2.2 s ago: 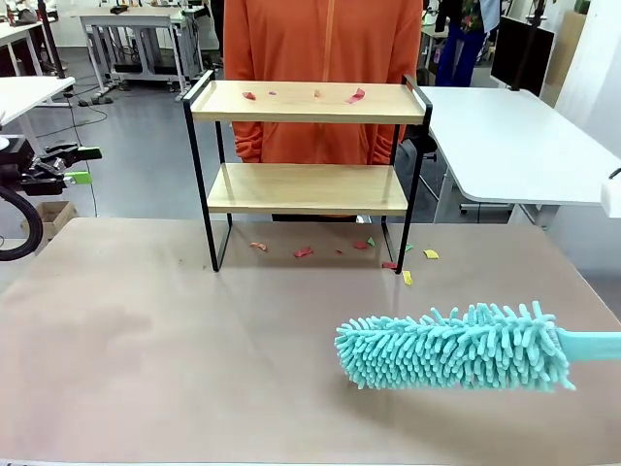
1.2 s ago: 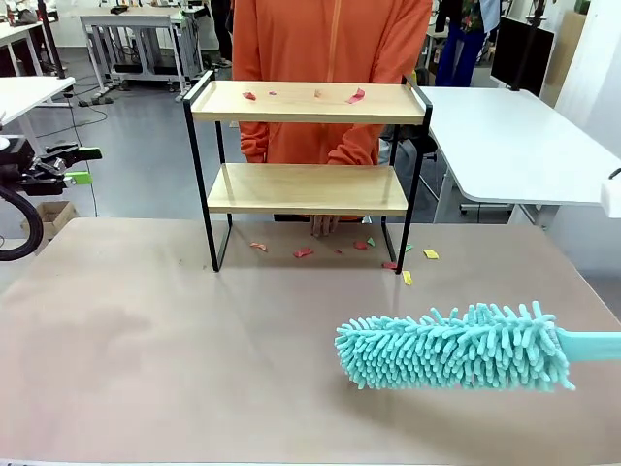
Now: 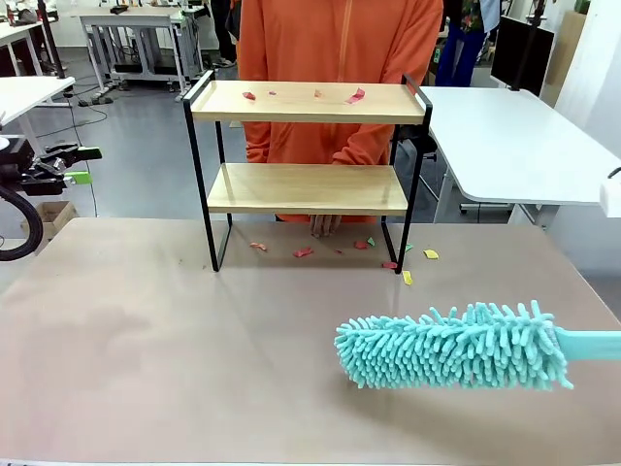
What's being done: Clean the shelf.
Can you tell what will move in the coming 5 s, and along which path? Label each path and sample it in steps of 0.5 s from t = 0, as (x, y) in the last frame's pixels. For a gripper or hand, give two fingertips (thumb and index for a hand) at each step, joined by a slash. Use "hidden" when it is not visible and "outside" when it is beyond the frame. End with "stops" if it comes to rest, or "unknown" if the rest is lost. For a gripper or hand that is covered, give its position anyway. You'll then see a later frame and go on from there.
turquoise microfiber duster: (492, 346) (410, 314) (328, 282) (309, 276) (289, 269) (272, 263) (265, 260) (258, 257) (250, 258) (244, 258) hidden
robot's right gripper: outside (489, 317)/(486, 322) (401, 310)/(396, 313) (403, 306)/(398, 310) (341, 305)/(335, 307) (304, 305)/(297, 306) (280, 290)/(273, 290) (272, 291)/(265, 291) (260, 282)/(252, 282) (234, 296)/(227, 296) (227, 304)/(220, 304)

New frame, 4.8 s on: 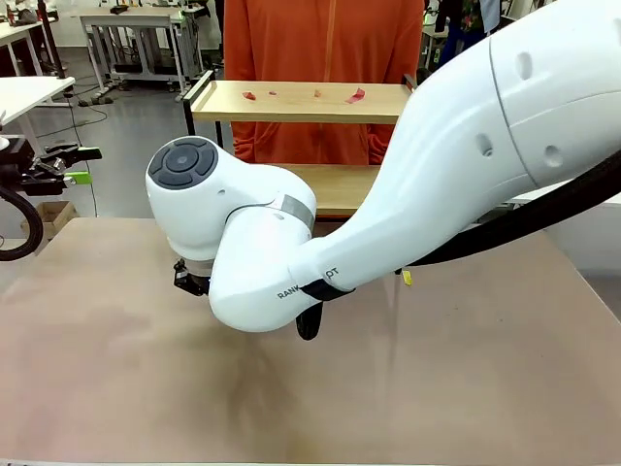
turquoise microfiber duster: hidden hidden hidden (274, 272) (316, 273) (358, 273) (386, 271) (391, 265) (397, 259) (394, 256) (389, 254)
robot's right gripper: (227, 297)/(220, 297) (229, 310)/(223, 310) (231, 310)/(224, 310) (274, 311)/(267, 311) (321, 314)/(314, 313) (369, 316)/(362, 315) (396, 311)/(389, 310) (396, 316)/(390, 315) (409, 302)/(402, 302) (416, 297)/(408, 297) (421, 283)/(414, 283)

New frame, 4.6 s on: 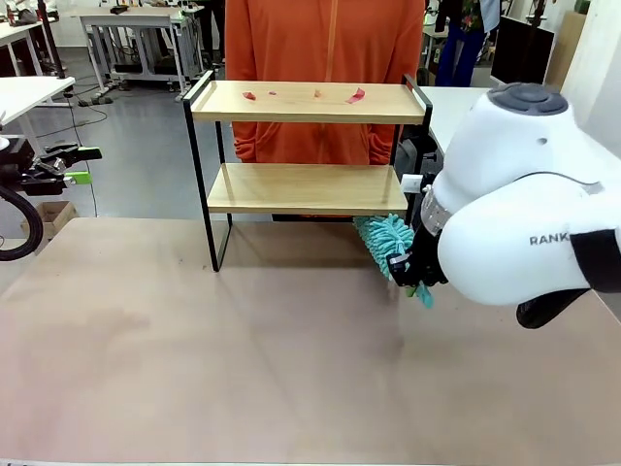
turquoise microfiber duster: (393, 255) (388, 253) (383, 251) (414, 278) (451, 322) (464, 337) stops
hand on the left: outside outside outside outside outside outside outside (294, 127)/(289, 139) (308, 98)/(300, 116) (327, 60)/(315, 84) (327, 63)/(315, 84)
robot's right gripper: (416, 294)/(408, 294) (425, 282)/(418, 283) (447, 284)/(442, 286) (500, 299)/(499, 302) (589, 337)/(592, 342) (598, 346)/(602, 352) stops

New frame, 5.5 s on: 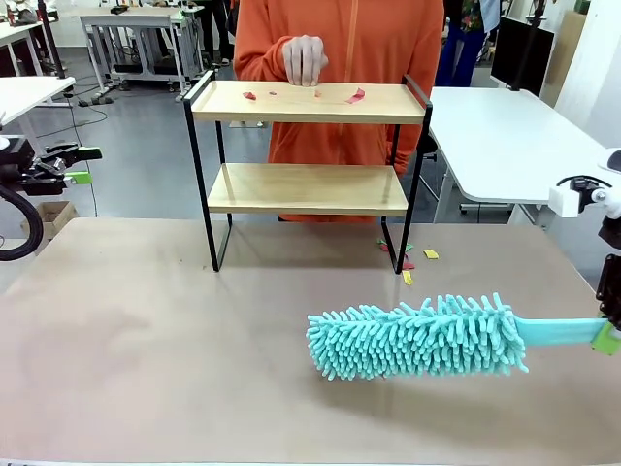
turquoise microfiber duster: (464, 336) (421, 274) (314, 168) (271, 91) (266, 94) (247, 81) (229, 69) (223, 69) (221, 74) (218, 78) (216, 84)
robot's right gripper: (598, 346)/(602, 351) (555, 292)/(557, 298) (421, 197)/(417, 200) (341, 149)/(333, 150) (340, 148)/(331, 149) (274, 98)/(263, 100) (244, 103)/(234, 104) (206, 106)/(196, 106) (206, 96)/(196, 94) (216, 118)/(207, 116) (210, 121)/(201, 120)

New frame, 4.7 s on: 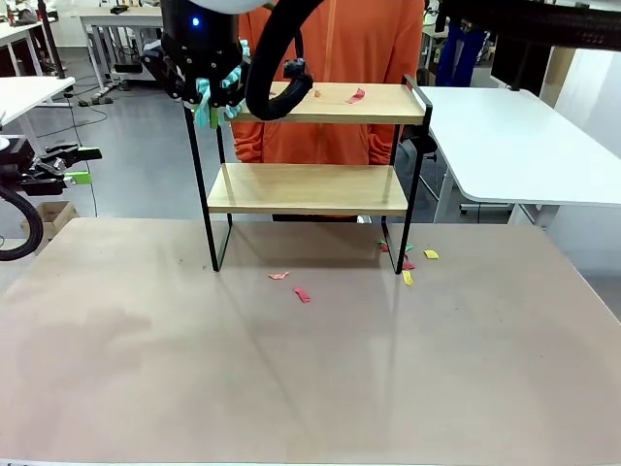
turquoise microfiber duster: (216, 83) (215, 85) (231, 79) (296, 80) (361, 81) (404, 75) (416, 59) (428, 43) (404, 36) (362, 129) (401, 260)
tiny purple paper scrap: (273, 93) (273, 93) hidden hidden hidden hidden hidden hidden (412, 105) stops
small orange paper scrap: (317, 93) (317, 93) (317, 93) hidden hidden hidden hidden hidden (417, 236) stops
twisted pink-red paper strip: (356, 96) (356, 96) (356, 96) hidden hidden hidden hidden hidden (359, 182) hidden (359, 182)
robot's right gripper: (210, 120)/(201, 119) (211, 125)/(202, 123) (230, 114)/(221, 112) (302, 107)/(293, 105) (360, 118)/(351, 116) (441, 117)/(431, 116) (454, 89)/(443, 89) (461, 95)/(450, 95) (457, 47)/(445, 46) (426, 134)/(418, 133) (545, 271)/(544, 277)

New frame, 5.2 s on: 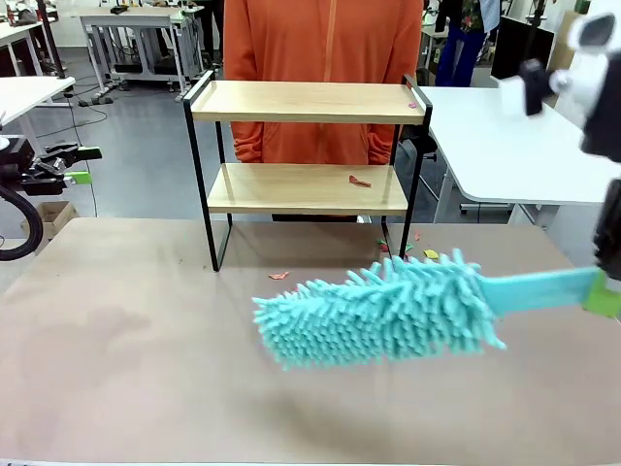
turquoise microfiber duster: (432, 307) (446, 316) (461, 326) (475, 336) (454, 299) (430, 268) (406, 247) (391, 232) (378, 220) stops
robot's left gripper: (91, 178)/(101, 154) (91, 178)/(101, 154) (91, 178)/(101, 154) (91, 178)/(101, 154) (98, 179)/(107, 155) (139, 204)/(144, 176) (141, 230)/(148, 200) (154, 243)/(163, 217) (165, 245)/(175, 218) (212, 245)/(226, 219) (240, 249)/(255, 219)
robot's right gripper: (594, 304)/(596, 311) outside outside outside outside (553, 261)/(557, 265) (511, 233)/(515, 238) (493, 218)/(496, 223) stops

